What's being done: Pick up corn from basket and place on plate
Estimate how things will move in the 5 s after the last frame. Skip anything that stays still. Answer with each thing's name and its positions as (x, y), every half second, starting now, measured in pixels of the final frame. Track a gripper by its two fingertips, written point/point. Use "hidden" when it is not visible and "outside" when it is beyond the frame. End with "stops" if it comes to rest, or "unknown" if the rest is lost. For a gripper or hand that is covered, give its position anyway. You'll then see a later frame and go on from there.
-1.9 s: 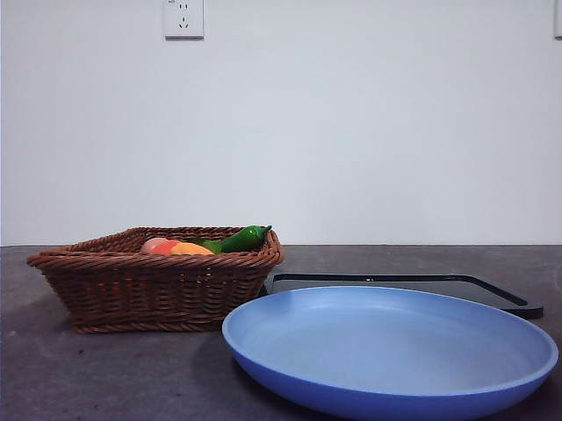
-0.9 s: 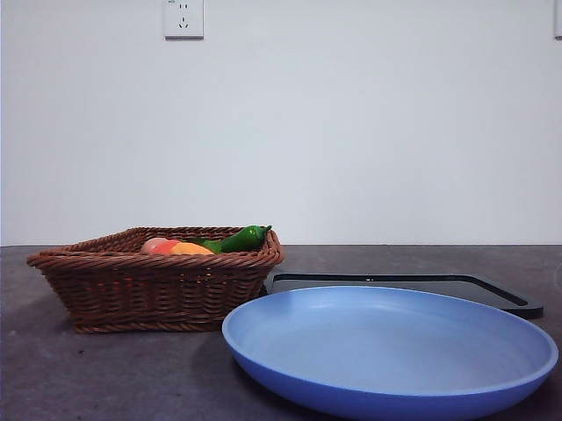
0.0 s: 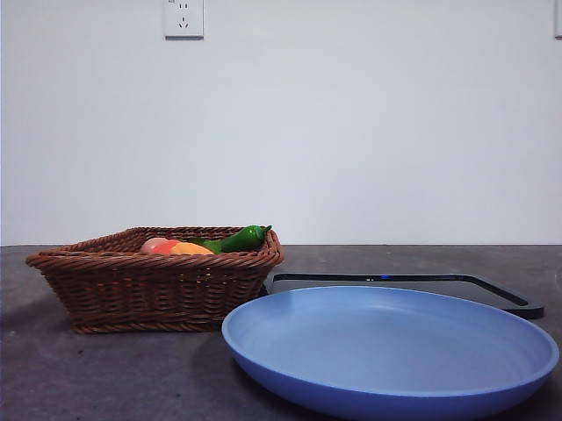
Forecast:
orange corn cob: (191, 260) (191, 260) (191, 260) (191, 260) (191, 260) (191, 260) (191, 260) (191, 260) (195, 260) (208, 186) (291, 151)
blue plate: (390, 351) (390, 351) (390, 351) (390, 351) (390, 351) (388, 351) (435, 305) (472, 200) (474, 145) (462, 180) (431, 202)
left gripper: outside outside outside outside outside outside (41, 140)/(100, 80) (104, 195)/(166, 154) (161, 257)/(223, 242) (183, 196)/(236, 186) (264, 161)/(324, 149)
right gripper: outside outside outside (501, 182)/(545, 218) (486, 254)/(524, 280) (478, 324)/(497, 335) (524, 276)/(530, 282) outside outside (548, 183)/(554, 190) (522, 191)/(528, 197)

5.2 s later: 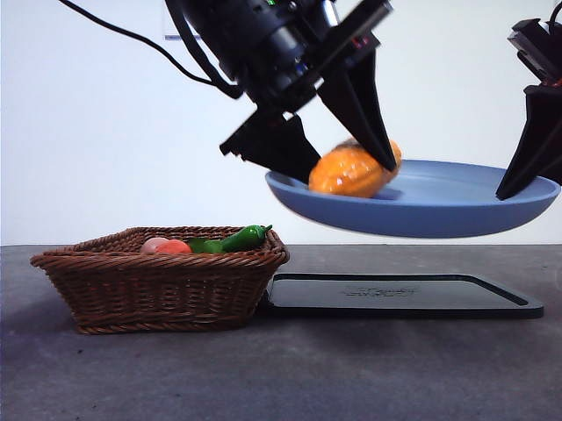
orange corn cob: (355, 170) (367, 183) (368, 191) (368, 210) (363, 239) (361, 264) stops
blue plate: (414, 198) (414, 203) (413, 212) (401, 226) (386, 253) (384, 278) stops
left gripper: (323, 182)/(393, 168) (332, 192)/(406, 168) (336, 124)/(399, 79) (327, 61)/(385, 3) outside outside outside outside outside outside outside
right gripper: (501, 197)/(507, 203) (501, 199)/(507, 205) (498, 208)/(505, 214) (480, 223)/(486, 228) (455, 252)/(462, 256) (448, 273)/(466, 284) outside outside outside outside outside

